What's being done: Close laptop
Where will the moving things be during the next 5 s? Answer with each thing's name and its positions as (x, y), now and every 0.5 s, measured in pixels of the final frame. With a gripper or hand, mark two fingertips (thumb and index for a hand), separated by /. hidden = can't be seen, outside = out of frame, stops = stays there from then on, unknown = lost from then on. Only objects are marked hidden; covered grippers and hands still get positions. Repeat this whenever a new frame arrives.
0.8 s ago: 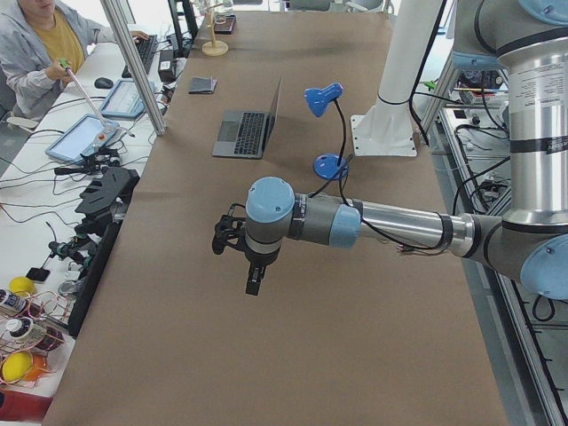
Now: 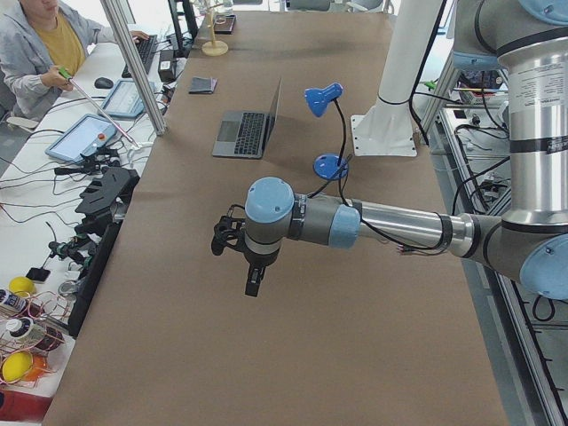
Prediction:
left gripper: (251, 296)/(252, 295) (252, 294)/(252, 292) (253, 290)/(253, 288) (268, 228)/(269, 226) (285, 172)/(288, 171) (295, 144)/(298, 143) (291, 136)/(295, 134) (288, 128)/(292, 126) (282, 121)/(287, 118) (263, 122)/(268, 120) (243, 123)/(249, 121)
right gripper: outside outside outside (291, 24)/(293, 23) (294, 37)/(296, 36) (301, 58)/(302, 57) (295, 67)/(297, 66) (290, 76)/(292, 74) (284, 83)/(286, 82) (266, 84)/(268, 82) (248, 84)/(251, 83)
hand on the left: (68, 76)/(72, 82) (70, 74)/(74, 73) (72, 71)/(76, 65) (87, 76)/(95, 69) (102, 84)/(109, 78) stops

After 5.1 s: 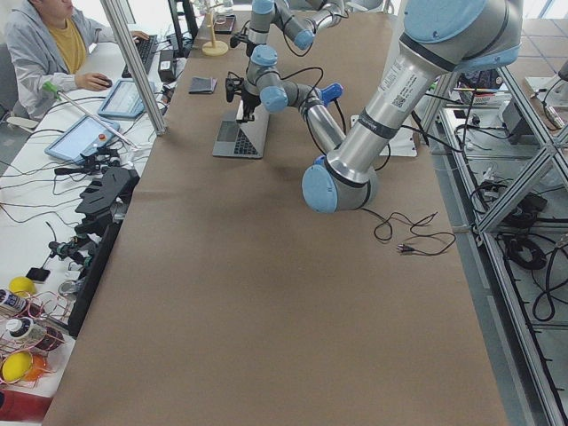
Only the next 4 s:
left gripper: (240, 123)/(247, 122) (229, 134)/(234, 132) (224, 143)/(229, 141) (229, 147)/(233, 146) (238, 151)/(240, 149) (247, 180)/(248, 179) (256, 236)/(257, 234) (260, 261)/(261, 259) (261, 260)/(262, 258)
right gripper: (246, 84)/(248, 83) (227, 93)/(230, 91) (222, 100)/(224, 98) (231, 73)/(233, 72) (244, 36)/(245, 35) (250, 18)/(251, 17) outside outside outside

